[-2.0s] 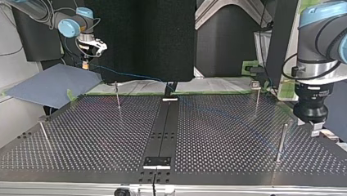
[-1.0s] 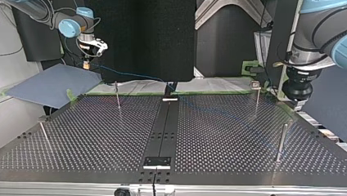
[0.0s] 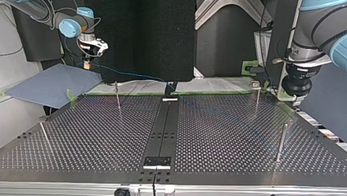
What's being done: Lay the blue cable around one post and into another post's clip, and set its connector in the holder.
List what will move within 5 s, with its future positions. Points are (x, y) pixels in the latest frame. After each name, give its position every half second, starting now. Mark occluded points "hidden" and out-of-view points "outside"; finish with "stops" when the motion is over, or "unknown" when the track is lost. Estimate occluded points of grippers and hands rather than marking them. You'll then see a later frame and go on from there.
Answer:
robot's left gripper: (292, 98) (292, 98) (291, 102) (262, 95) (238, 94) (216, 92) (204, 86) (190, 71) (184, 53) (186, 41) (179, 48)

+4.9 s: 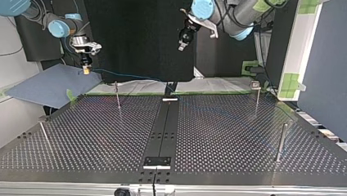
robot's left gripper: (181, 46) (171, 57) (156, 62) (142, 64) (139, 66) (141, 68) (145, 71) (143, 66) (144, 72) (145, 73) (148, 75)

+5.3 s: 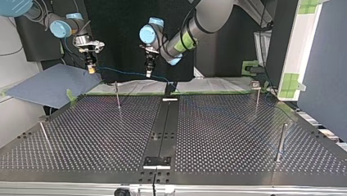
blue cable: (196, 107) (196, 107) (196, 106) (193, 103) (190, 100) (189, 102) (188, 104) (187, 105) stops
robot's left gripper: (148, 75) (148, 76) (147, 76) (141, 72) (138, 70) (135, 73) (135, 75) (134, 77) stops
robot's right gripper: (93, 70) (93, 70) (93, 70) (89, 69) (86, 70) (82, 71) (81, 71) (79, 72) stops

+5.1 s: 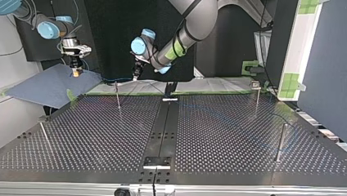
robot's left gripper: (134, 80) (132, 81) (135, 84) (135, 85) (134, 85) (133, 87) (132, 88) (132, 89) (132, 91) stops
robot's right gripper: (78, 73) (78, 73) (77, 73) (77, 75) (80, 77) (79, 79) (78, 82) (78, 84) (76, 85) (72, 87) (72, 87)

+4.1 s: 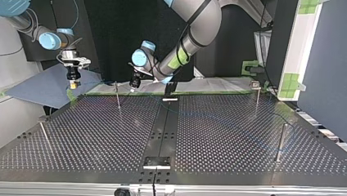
robot's left gripper: (132, 91) (132, 91) (134, 91) (136, 90) (135, 89) (134, 77) (131, 75) (130, 75) (130, 75) (131, 77) (129, 79)

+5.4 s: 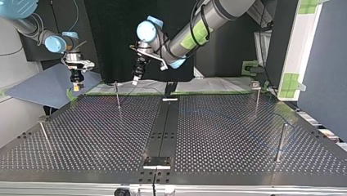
robot's left gripper: (135, 82) (141, 81) (146, 78) (153, 72) (163, 72) (171, 65) (178, 55) (187, 44) stops
robot's right gripper: (79, 88) (80, 88) (80, 88) (81, 88) (83, 89) (83, 89) (84, 89) (83, 89) (84, 88) (80, 89) (71, 94)

